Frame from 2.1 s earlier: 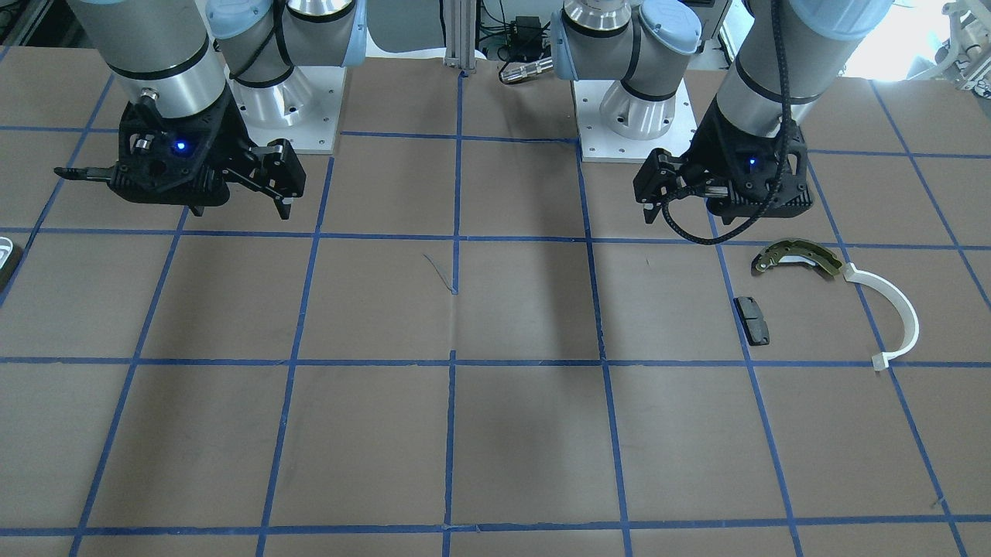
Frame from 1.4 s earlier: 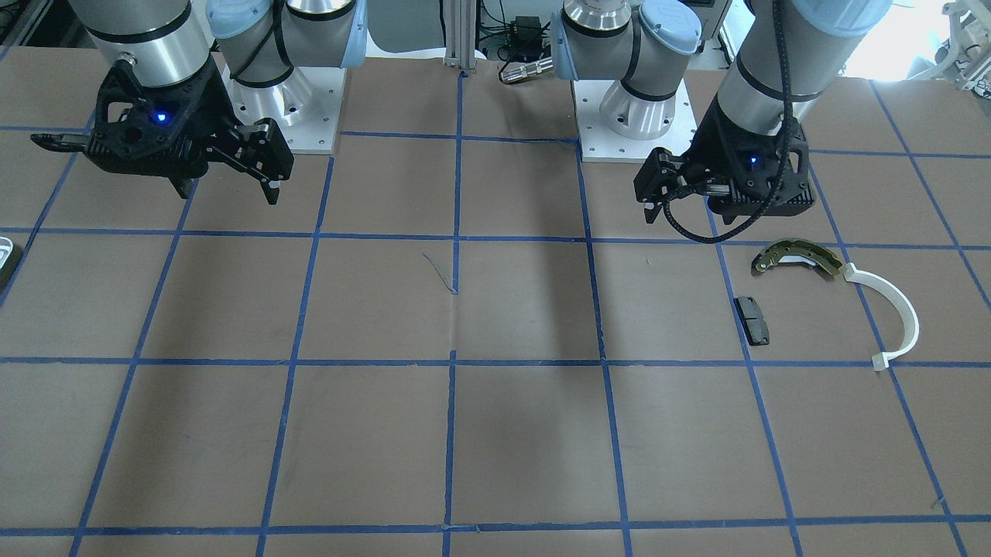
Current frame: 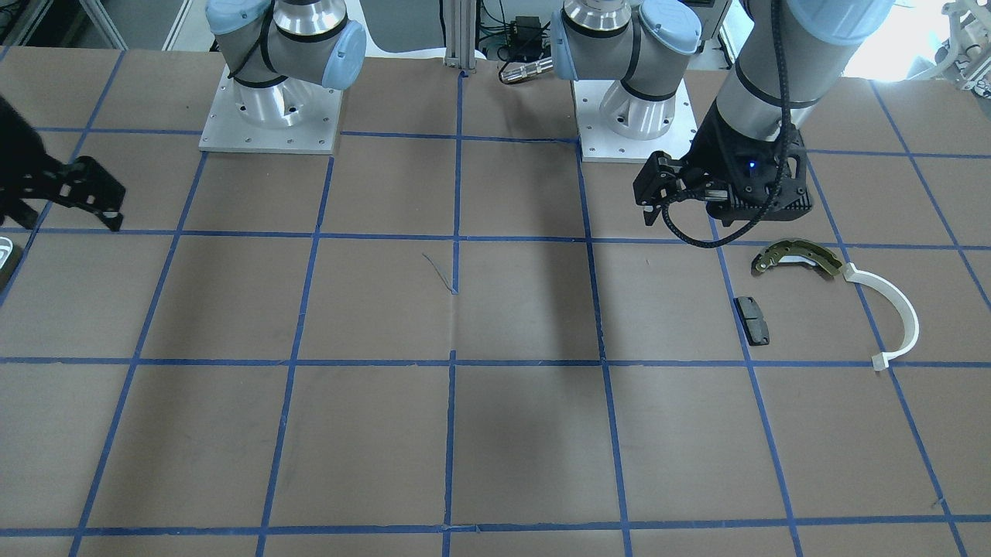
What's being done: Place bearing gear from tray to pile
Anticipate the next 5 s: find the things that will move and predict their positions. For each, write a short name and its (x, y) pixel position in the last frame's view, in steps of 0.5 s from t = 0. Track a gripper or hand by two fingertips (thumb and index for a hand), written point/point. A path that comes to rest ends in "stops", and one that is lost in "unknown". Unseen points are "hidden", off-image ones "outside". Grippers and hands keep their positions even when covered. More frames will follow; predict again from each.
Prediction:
robot's right gripper: (50, 231)/outside outside outside outside outside outside outside outside outside outside outside

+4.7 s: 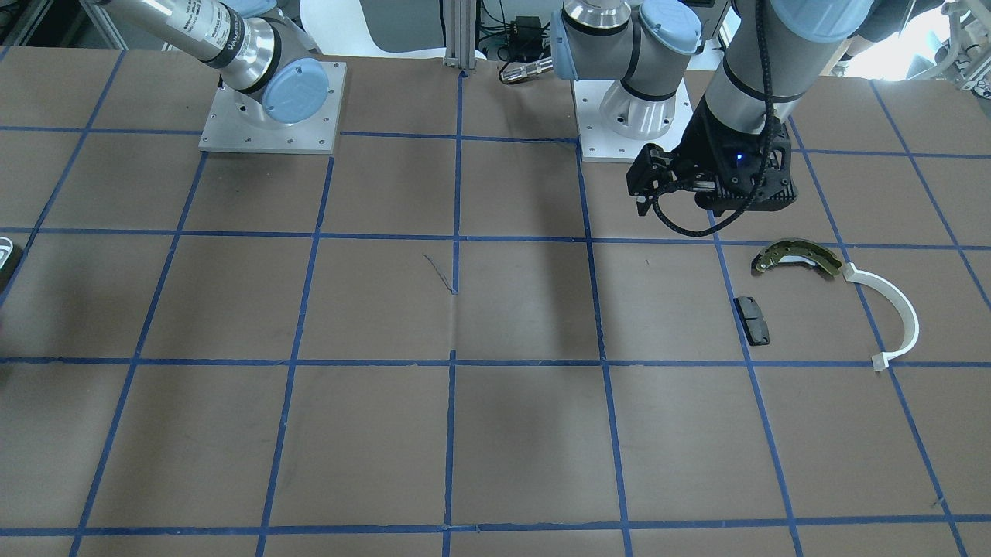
person's hand: outside outside outside (935, 43)/(943, 54) outside outside outside outside outside (511, 39)/(528, 40) (505, 54)/(519, 57)
robot's left gripper: (710, 213)/(642, 212) (710, 210)/(642, 209) (711, 208)/(643, 207) (711, 208)/(643, 207) (711, 207)/(643, 206) (711, 206)/(643, 205) (709, 205)/(642, 204) (698, 213)/(633, 212) (602, 245)/(541, 241) (540, 270)/(486, 260) (526, 280)/(476, 269)
robot's right gripper: outside outside (128, 275)/(112, 274) (276, 252)/(261, 250) (398, 267)/(384, 266) (481, 282)/(468, 280) (489, 306)/(458, 305) (348, 326)/(286, 334) (121, 324)/(48, 346) (6, 299)/outside outside

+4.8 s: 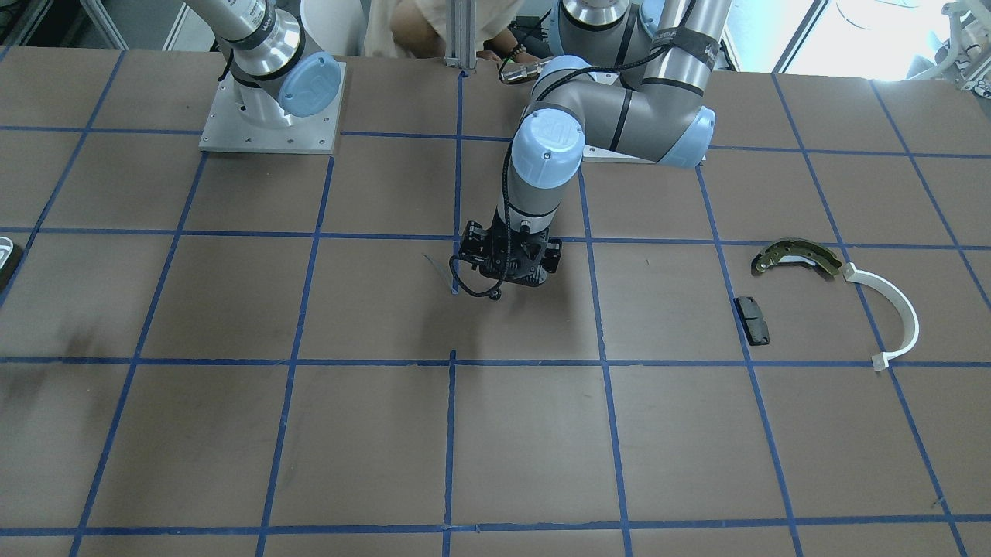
small black bearing gear: (494, 294) hidden hidden hidden hidden hidden hidden hidden hidden hidden (797, 319)
person's hand: (505, 54)/(519, 57) (505, 54)/(520, 57) (506, 53)/(523, 56) (521, 39)/(537, 39) outside outside outside outside outside outside (522, 40)/(539, 37)
robot's left gripper: (528, 277)/(477, 266) (524, 289)/(474, 279) (517, 294)/(479, 286) (505, 294)/(491, 291) (524, 304)/(511, 302) (627, 331)/(611, 329) (781, 336)/(765, 334) (814, 316)/(801, 315) (808, 316)/(794, 315) (835, 305)/(795, 304) (856, 305)/(805, 302)
robot's right gripper: outside outside outside outside outside outside outside outside (79, 312)/(62, 322) (233, 302)/(217, 308) (369, 289)/(354, 291)

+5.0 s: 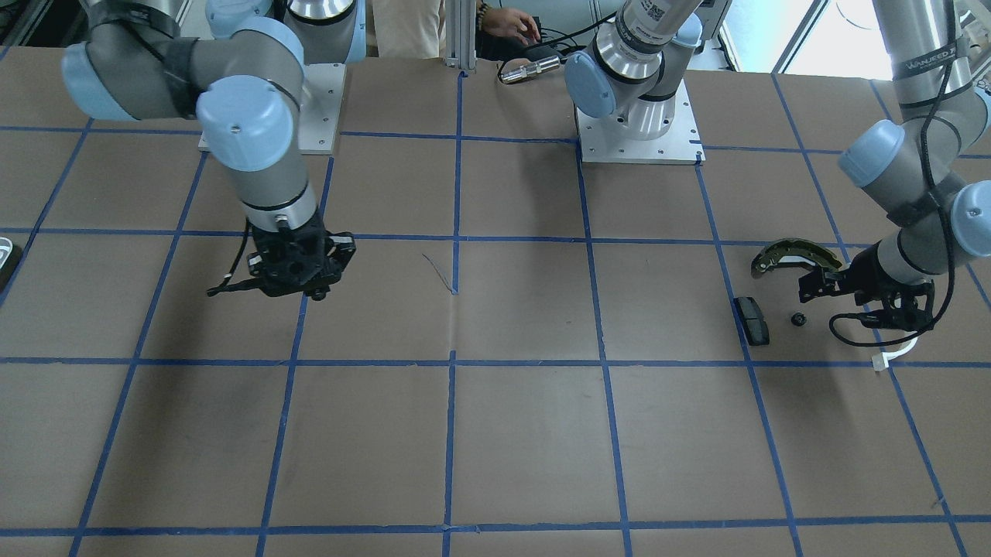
robot's left gripper: (856, 304)/(804, 301) (862, 318)/(808, 314) (829, 335)/(771, 330) (735, 327)/(676, 324) (593, 306)/(534, 303) (520, 303)/(465, 298) (508, 304)/(459, 299) (501, 314)/(460, 309) (489, 313)/(475, 312) (497, 313)/(484, 311) (592, 342)/(577, 340)
robot's right gripper: (360, 288)/(345, 291) (465, 297)/(451, 297) (482, 303)/(467, 302) (441, 300)/(378, 300) (220, 189)/(132, 191) (142, 85)/(39, 77) (137, 75)/(31, 67) (140, 83)/(35, 77) (161, 103)/(64, 98) (236, 187)/(156, 177) (293, 221)/(218, 213)

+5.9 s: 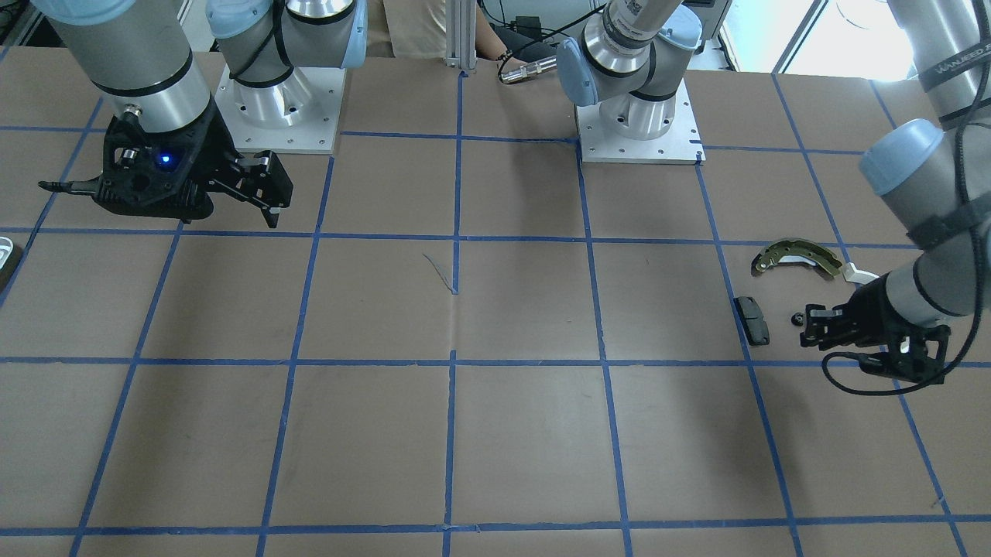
robot's left gripper: (812, 345)/(798, 342) (856, 320)/(843, 317) (842, 309)/(830, 306) (829, 316)/(818, 313) (824, 321)/(813, 318) (822, 321)/(811, 319) (834, 319)/(808, 313) (879, 325)/(829, 314) (866, 297)/(800, 291) (743, 263)/(668, 256) (690, 243)/(620, 238)

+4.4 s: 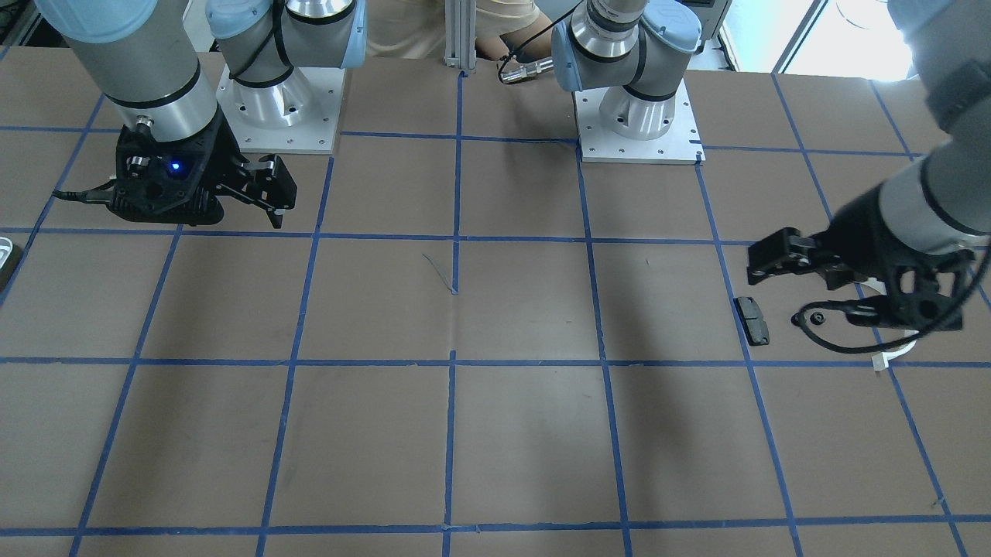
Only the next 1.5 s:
robot's left gripper: (766, 268)/(691, 262) (692, 246)/(621, 240) (690, 212)/(620, 207) (687, 192)/(618, 186)

